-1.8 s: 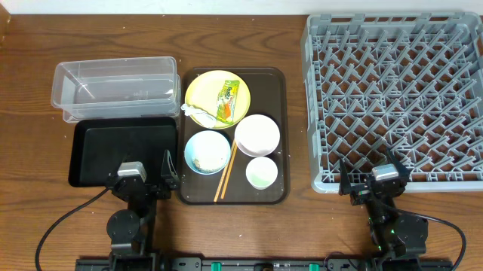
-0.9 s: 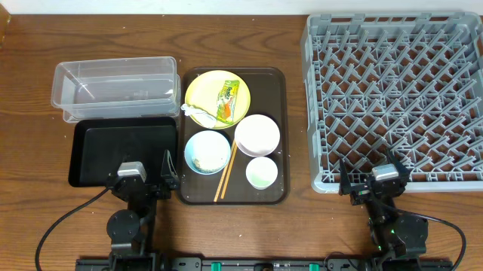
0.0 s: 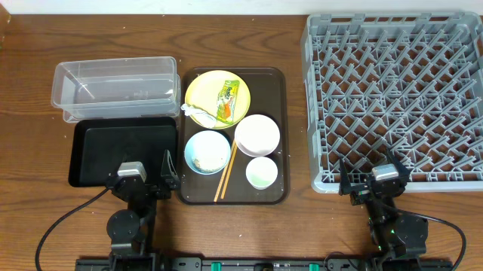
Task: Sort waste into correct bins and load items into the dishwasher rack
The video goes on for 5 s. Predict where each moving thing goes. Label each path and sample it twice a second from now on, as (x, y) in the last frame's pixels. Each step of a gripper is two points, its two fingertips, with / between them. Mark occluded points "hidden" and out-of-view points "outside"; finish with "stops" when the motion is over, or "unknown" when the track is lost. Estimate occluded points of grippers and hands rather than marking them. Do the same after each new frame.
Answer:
yellow-green snack wrapper: (227, 102) (227, 102) (227, 102) (227, 102) (227, 102) (227, 102) (227, 102) (225, 103) (218, 102) (198, 75) (152, 58)
robot's left gripper: (129, 156)/(168, 153) (131, 159)/(169, 155) (133, 153)/(171, 147) (135, 144)/(173, 137) (157, 110)/(193, 102) (188, 111)/(220, 102) (196, 117)/(223, 109) (200, 119)/(220, 113) (208, 115)/(211, 114) (198, 90)/(199, 90) (143, 76)/(143, 76)
robot's right gripper: (341, 159)/(383, 149) (346, 156)/(388, 151) (355, 145)/(399, 142) (348, 134)/(390, 130) (343, 134)/(384, 129) stops

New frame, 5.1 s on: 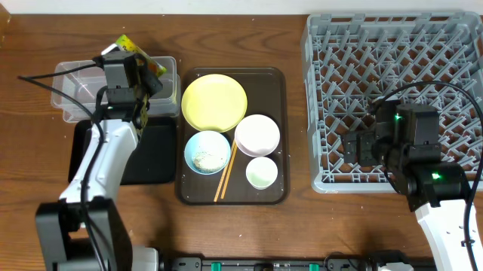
yellow-green snack wrapper: (141, 56) (151, 74) (150, 81) stops
light blue bowl: (208, 152) (208, 152) (208, 152) (208, 152) (207, 152) (207, 151) (196, 146) (171, 140) (157, 137) (149, 132) (145, 131)
white rice leftovers: (209, 157) (209, 157) (209, 157) (209, 157) (209, 157) (208, 156) (197, 152) (169, 147) (150, 151) (144, 157) (143, 158)
robot's left gripper: (141, 75)/(142, 74) (136, 82)/(151, 72) (161, 114)/(180, 107) (208, 138)/(233, 138) (224, 149)/(236, 150) (230, 152)/(231, 152) (225, 148)/(226, 149) (184, 130)/(184, 129) (162, 122)/(162, 121) (140, 116)/(139, 116) (139, 118)/(138, 118)

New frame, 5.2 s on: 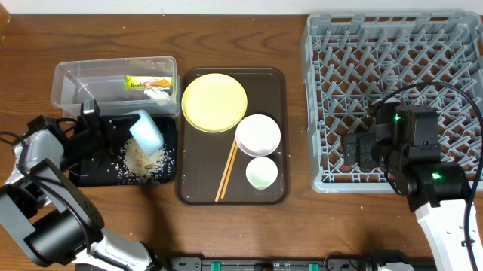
light blue bowl: (145, 132) (141, 128) (143, 126) (165, 135) (187, 144) (199, 152) stops
pale green cup: (261, 173) (261, 173) (261, 173) (261, 173) (261, 173) (261, 173) (261, 173) (261, 173) (260, 173) (255, 158) (248, 120)
robot's left gripper: (137, 116)/(137, 116) (135, 114)/(135, 113) (135, 113)/(135, 113) (137, 113)/(137, 113) (202, 129)/(202, 129) (221, 155)/(222, 155) (210, 158)/(224, 160) (221, 136)/(239, 139) (242, 164)/(259, 169) (249, 175)/(249, 175) (232, 115)/(233, 115)
robot's right gripper: (342, 139)/(383, 134) (342, 140)/(383, 135) (342, 140)/(383, 135) (342, 140)/(383, 135) (343, 140)/(383, 135) (343, 140)/(384, 135) (343, 140)/(384, 135) (343, 140)/(384, 135) (343, 140)/(384, 135) (343, 140)/(384, 136) (331, 115)/(370, 109)

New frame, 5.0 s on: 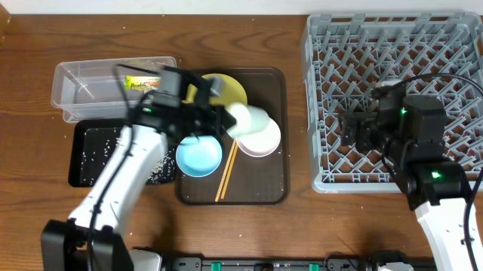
pale green cup: (248, 120) (261, 113) (264, 114) (264, 115) (265, 115) (290, 111) (336, 116) (383, 131) (393, 135) (388, 134) (381, 139)
robot's left gripper: (234, 118)/(235, 118) (252, 117)/(252, 117) (257, 120)/(257, 120) (257, 120)/(257, 120) (255, 121)/(258, 118) (212, 124)/(223, 119) (181, 123)/(196, 120) stops
robot's right gripper: (335, 115)/(375, 110) (276, 139)/(290, 118) (265, 133)/(271, 104) (266, 130)/(269, 109) (266, 129)/(269, 112) (289, 117)/(300, 106) (352, 112)/(374, 110) (392, 131)/(416, 134) (387, 131)/(410, 134) (385, 128)/(408, 132) (377, 136)/(398, 140)

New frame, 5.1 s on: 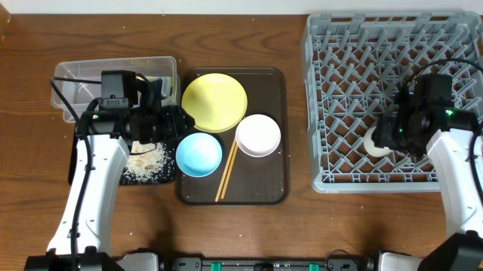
pale pink bowl: (257, 135) (257, 135) (257, 135) (257, 135) (257, 135) (258, 136) (264, 128) (292, 68) (356, 30) hidden hidden
robot's left gripper: (179, 124)/(194, 121) (177, 125)/(195, 121) (163, 139)/(186, 134) (157, 141)/(180, 136) stops
robot's right gripper: (376, 136)/(397, 140) (366, 133)/(404, 140) (336, 98)/(367, 96) (284, 108)/(303, 101) (275, 130)/(288, 126) (278, 136)/(280, 136) (278, 132)/(278, 132) (320, 57)/(320, 57) (392, 25)/(392, 25) (419, 8)/(419, 8) (422, 20)/(422, 20)

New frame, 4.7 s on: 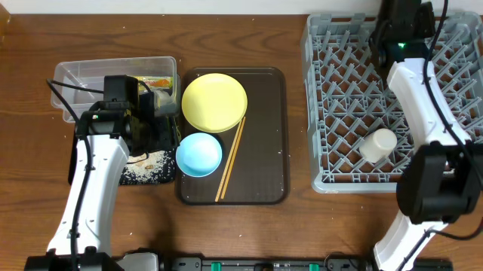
light blue bowl: (198, 155) (198, 155) (198, 155) (198, 155) (198, 155) (198, 155) (199, 156) (200, 159) (223, 132) (302, 69) hidden
robot's left gripper: (156, 141)/(180, 135) (156, 141)/(180, 136) (157, 141)/(180, 136) (157, 141)/(180, 136) (156, 141)/(180, 136) (137, 153)/(161, 143) (114, 164)/(136, 148) stops
robot's right gripper: (427, 14)/(427, 14) (416, 24)/(416, 24) (403, 36)/(403, 36) (383, 66)/(387, 65) (350, 50)/(370, 49) (264, 91)/(282, 84) (219, 139)/(233, 130) (218, 150)/(219, 149) (236, 114)/(236, 114) (331, 52)/(331, 52) (409, 38)/(409, 38)

